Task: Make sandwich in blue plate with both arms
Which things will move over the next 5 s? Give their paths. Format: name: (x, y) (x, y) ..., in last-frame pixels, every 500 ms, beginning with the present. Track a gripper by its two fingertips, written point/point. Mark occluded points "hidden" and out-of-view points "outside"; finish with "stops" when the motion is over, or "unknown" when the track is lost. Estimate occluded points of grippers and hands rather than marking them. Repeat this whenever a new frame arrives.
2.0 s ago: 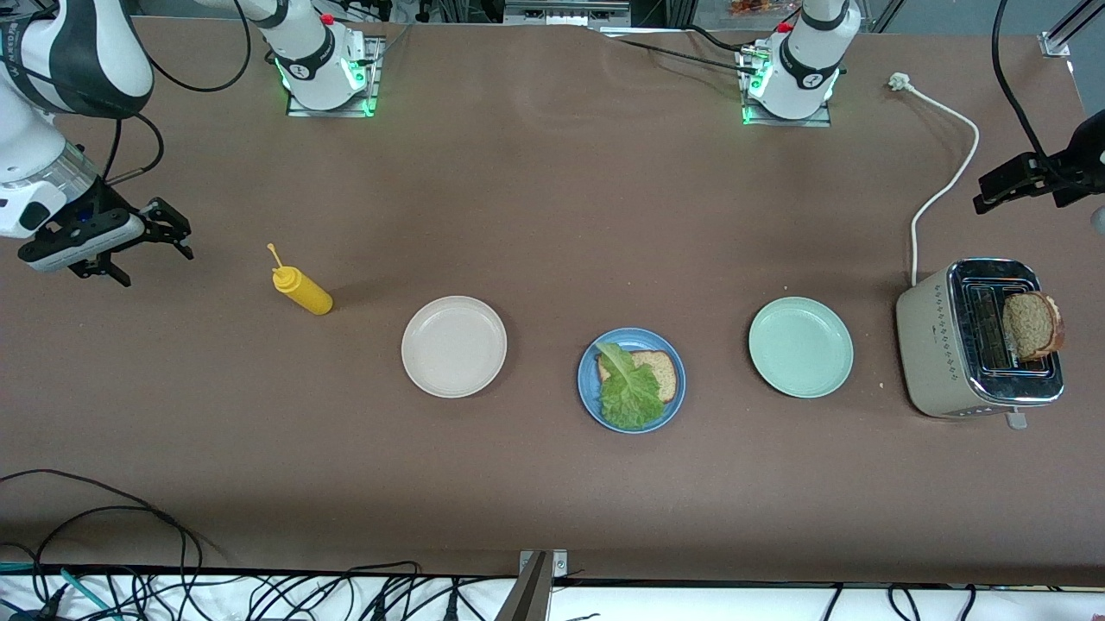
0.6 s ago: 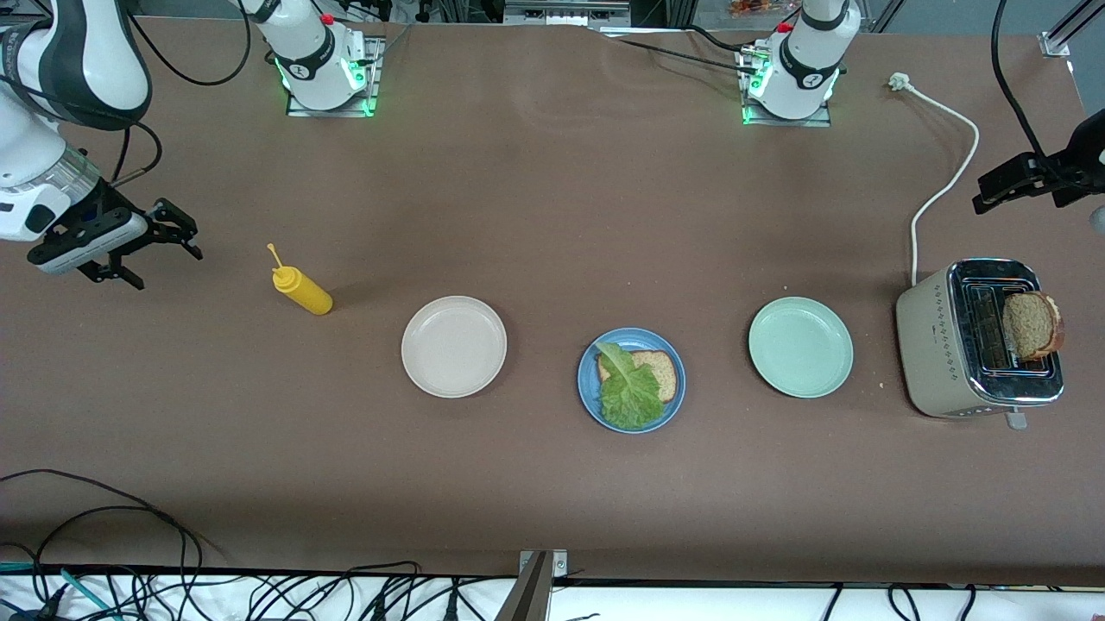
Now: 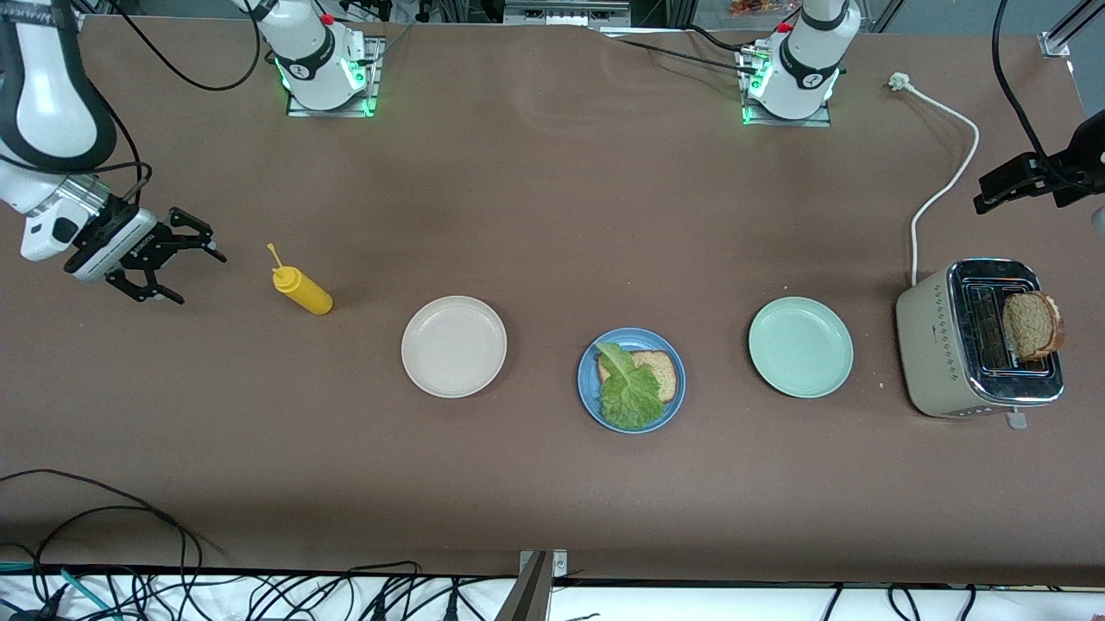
yellow mustard bottle: (302, 290) (302, 290) (302, 290) (302, 290) (302, 290) (302, 290) (302, 290) (302, 290) (302, 290) (296, 299) (286, 315)
robot's right gripper: (183, 299)/(221, 261) (227, 298)/(254, 255) (233, 288)/(254, 243) (248, 292)/(261, 247) (257, 297)/(268, 253) (275, 304)/(282, 259) (282, 306)/(288, 261) (298, 308)/(303, 264) (307, 312)/(313, 269) (320, 307)/(323, 279) (313, 310)/(315, 301)

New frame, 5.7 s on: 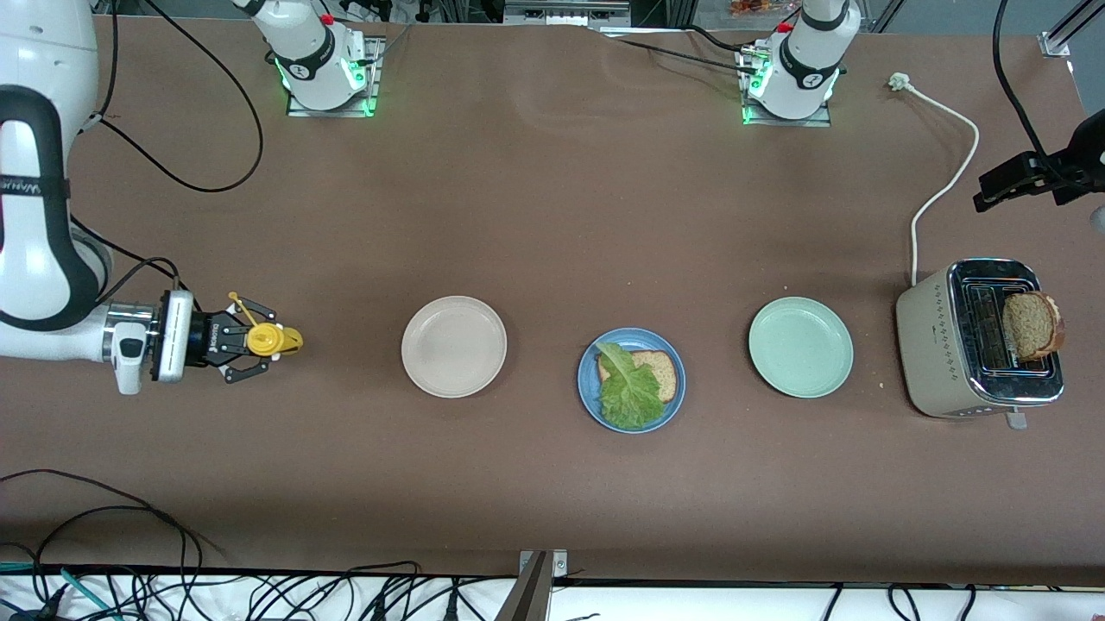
yellow mustard bottle: (271, 338) (338, 343) (404, 347) (462, 354) (502, 365) (541, 376) (544, 378) (540, 378) (536, 372) (535, 369) (530, 363)
robot's right gripper: (298, 348)/(299, 341) (337, 366)/(339, 358) (388, 365)/(392, 358) (469, 363)/(474, 357) (518, 375)/(521, 370) (539, 393)/(541, 388) (537, 401)/(539, 396) (529, 397)/(530, 392) (527, 390)/(528, 386) (526, 385)/(527, 381) (530, 380)/(531, 376)

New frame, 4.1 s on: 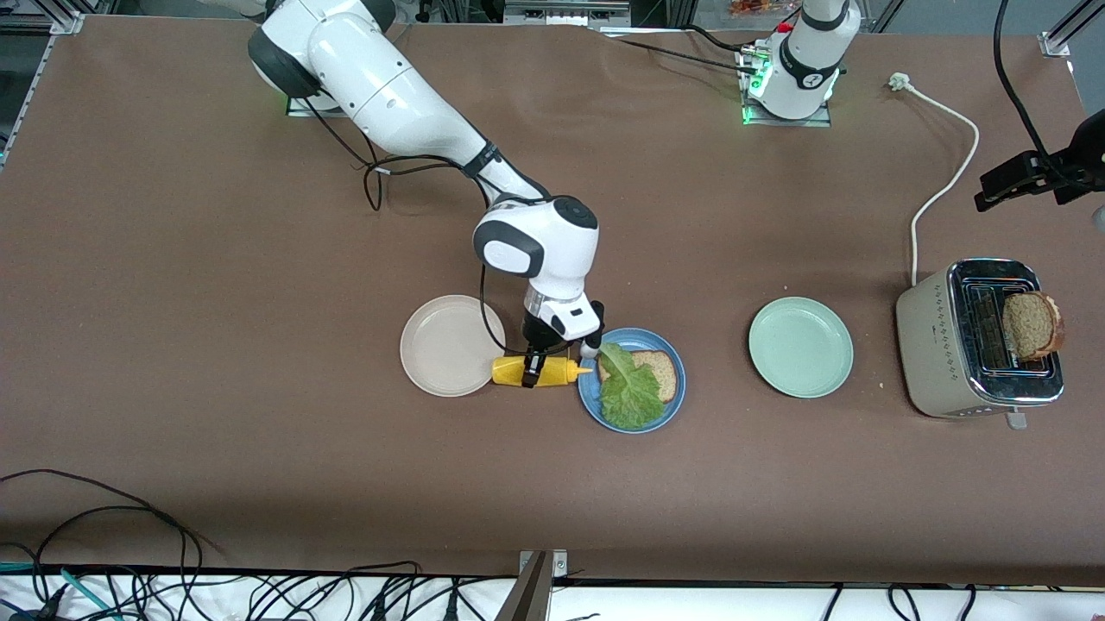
yellow mustard bottle: (535, 371) (535, 369) (529, 362) (516, 352) (460, 331) (380, 308) (302, 286) (264, 288) (263, 300) (285, 306) (293, 307)
robot's left gripper: (980, 203)/(1053, 197) (981, 203)/(1055, 197) (982, 203)/(1056, 197) (983, 203)/(1057, 197) (979, 206)/(1052, 199) (983, 212)/(1056, 206) (1018, 239)/(1092, 234) (1026, 283)/(1097, 281) (1043, 301)/outside (1041, 306)/(1103, 306) (1041, 307)/(1096, 307)
robot's right gripper: (527, 388)/(528, 383) (526, 385)/(527, 381) (532, 376)/(534, 372) (505, 367)/(508, 362) (430, 334)/(435, 328) (349, 305)/(355, 299) (304, 291)/(308, 284) (277, 297)/(280, 290) (285, 311)/(286, 305) (305, 315)/(306, 309) (318, 316)/(319, 310)

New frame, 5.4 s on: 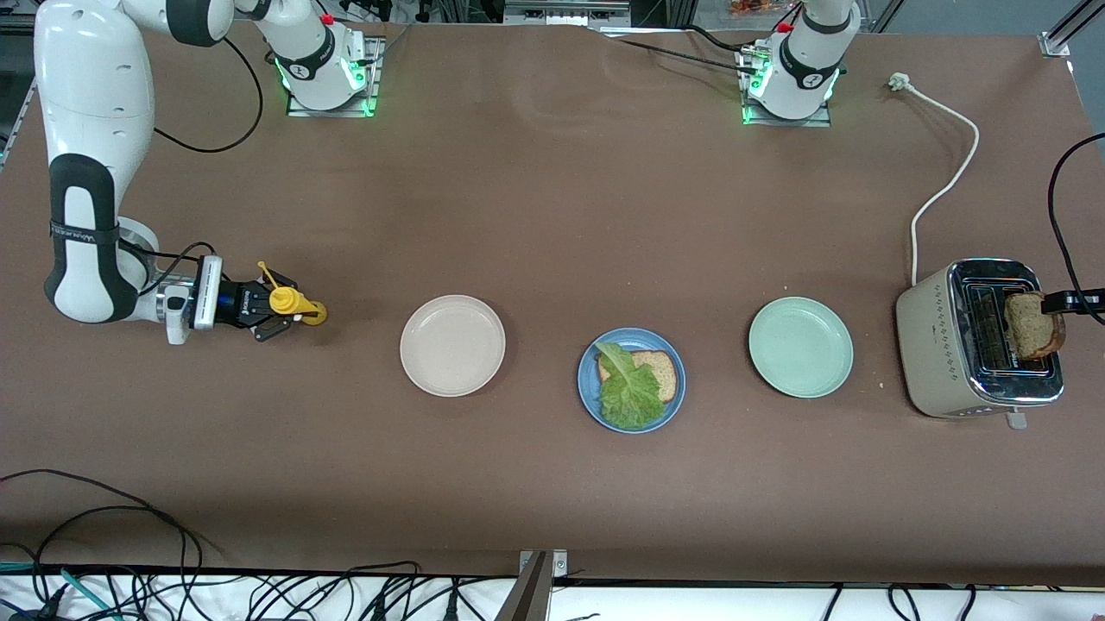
yellow mustard bottle: (293, 305) (293, 305) (293, 306) (292, 307) (283, 308) (274, 310) (267, 310) stops
toasted bread slice: (1031, 326) (1031, 326) (1034, 326) (1035, 324) (1038, 313) (1041, 302) (1028, 295) (973, 300) (918, 306) (868, 314) (808, 333)
robot's left gripper: (1045, 307)/(1085, 308) (1043, 309)/(1075, 309) (1053, 310)/(1059, 310) (1058, 313)/(1063, 313) (1100, 296)/(1103, 297) outside (1072, 268)/(1076, 268) (996, 286)/(1000, 287) (950, 290)/(953, 291) (916, 296)/(918, 297) (851, 310)/(853, 311)
robot's right gripper: (317, 312)/(318, 306) (315, 312)/(316, 307) (316, 313)/(316, 307) (315, 319)/(317, 304) (299, 338)/(304, 293) (281, 340)/(286, 293) (281, 338)/(285, 291) (286, 335)/(289, 289) (285, 334)/(288, 288) (272, 334)/(277, 289) (267, 331)/(272, 287)

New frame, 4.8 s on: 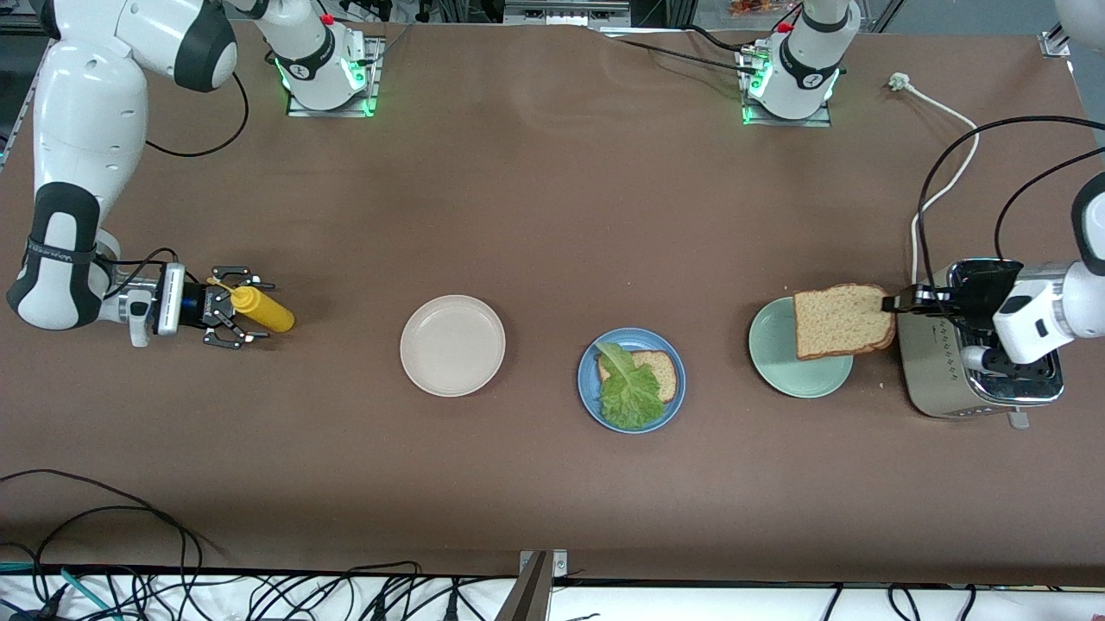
toasted bread slice: (844, 321) (764, 347) (683, 363) (644, 367) (634, 365) stops
robot's left gripper: (885, 304)/(887, 304) (800, 328)/(802, 328) (718, 343)/(720, 343) (676, 347)/(677, 347) (666, 346)/(668, 347) (669, 347)/(671, 347) (667, 347)/(673, 348) (676, 353)/(701, 358) (725, 344)/(758, 355) (797, 325)/(838, 341) (887, 258)/(948, 277)
robot's right gripper: (269, 332)/(274, 288) (256, 328)/(261, 284) (227, 322)/(235, 278) (206, 324)/(212, 277) (172, 318)/(176, 268) (161, 310)/(167, 259) (162, 278)/(180, 231) (158, 230)/(207, 198) (180, 226)/(246, 215) (182, 238)/(245, 231) (177, 234)/(238, 230)

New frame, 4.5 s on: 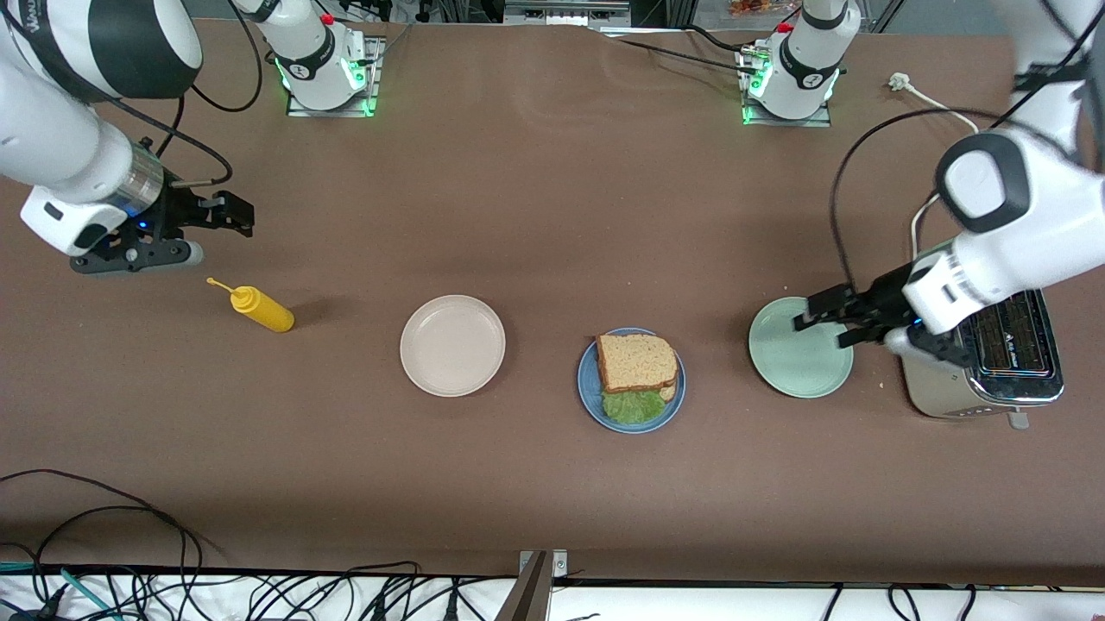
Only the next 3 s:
robot's left gripper: (793, 326)/(833, 342) (885, 261)/(946, 280) (938, 194)/(1015, 204) (962, 183)/(1043, 189) (972, 173)/(1054, 179) (974, 174)/(1056, 180) (986, 176)/(1068, 180)
robot's right gripper: (183, 239)/(246, 232) (177, 234)/(238, 230) (174, 231)/(234, 228) (171, 232)/(232, 228) (162, 233)/(224, 230) stops

